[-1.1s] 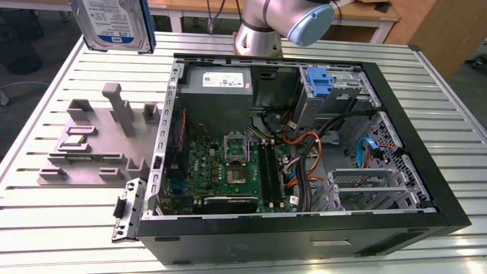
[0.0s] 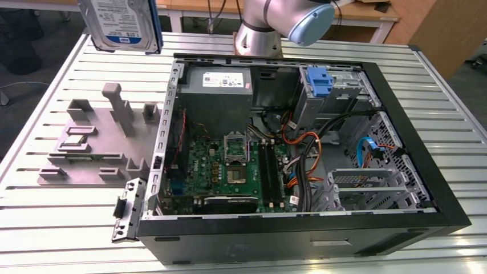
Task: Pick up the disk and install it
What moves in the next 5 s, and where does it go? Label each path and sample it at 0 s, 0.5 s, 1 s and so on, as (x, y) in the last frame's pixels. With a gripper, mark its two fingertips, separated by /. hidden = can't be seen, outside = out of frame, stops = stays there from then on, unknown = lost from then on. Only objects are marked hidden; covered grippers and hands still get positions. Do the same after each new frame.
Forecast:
hard disk in blue caddy: (121, 18) (126, 18) (131, 19) (137, 19) (142, 19) (147, 19) (153, 19) (159, 20) (167, 20) (177, 20) (186, 21)

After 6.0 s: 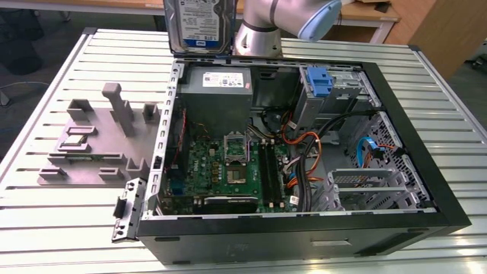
hard disk in blue caddy: (200, 21) (206, 21) (211, 22) (213, 22) (213, 22) (216, 22) stops

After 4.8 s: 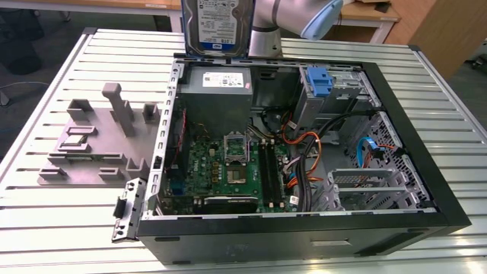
hard disk in blue caddy: (218, 23) (218, 24) (218, 25) (218, 26) (218, 27) (218, 28) (218, 29) (219, 32) (222, 33) (226, 34) (234, 35)
gripper: outside outside outside outside outside outside outside/(222, 2) outside/(222, 7) outside/(223, 9) (230, 0)/(229, 10) (239, 1)/(239, 10)

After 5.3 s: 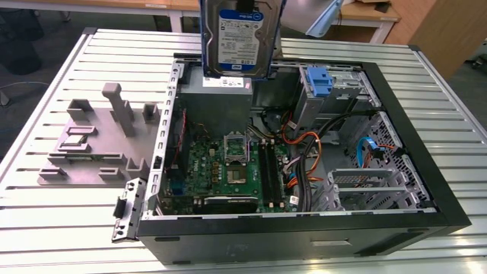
hard disk in blue caddy: (240, 36) (243, 36) (245, 37) (245, 38) (246, 40) (247, 41) stops
gripper: (244, 1)/(244, 11) (248, 2)/(249, 11) (249, 2)/(249, 12) (249, 4)/(250, 13) (250, 6)/(251, 15) (251, 8)/(252, 19) stops

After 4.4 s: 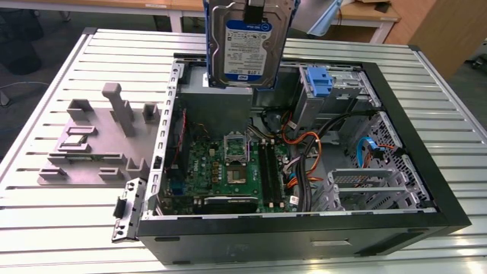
hard disk in blue caddy: (248, 43) (248, 43) (248, 44) (248, 46) (248, 47) (249, 48) (249, 49) (249, 50) (249, 51) (249, 54) (250, 58)
gripper: (252, 11)/(253, 22) (252, 12)/(253, 22) (253, 13)/(253, 23) (253, 14)/(253, 25) (253, 15)/(253, 26) (253, 16)/(254, 27) (253, 17)/(254, 28) (253, 17)/(254, 28) (254, 20)/(254, 31) (254, 24)/(255, 36) (255, 29)/(256, 41)

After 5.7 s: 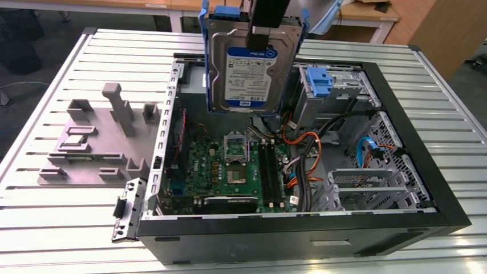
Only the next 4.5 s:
hard disk in blue caddy: (250, 65) (251, 69) (252, 74) (252, 78) (253, 83) (253, 87) (254, 92) (256, 95) (261, 96) (269, 97)
gripper: (256, 35)/(257, 48) (256, 40)/(257, 53) (257, 44)/(258, 58) (258, 49)/(259, 63) (259, 54)/(260, 68) (259, 58)/(260, 73) (260, 62)/(261, 78) (261, 66)/(262, 81) (266, 67)/(267, 83) (276, 68)/(278, 83)

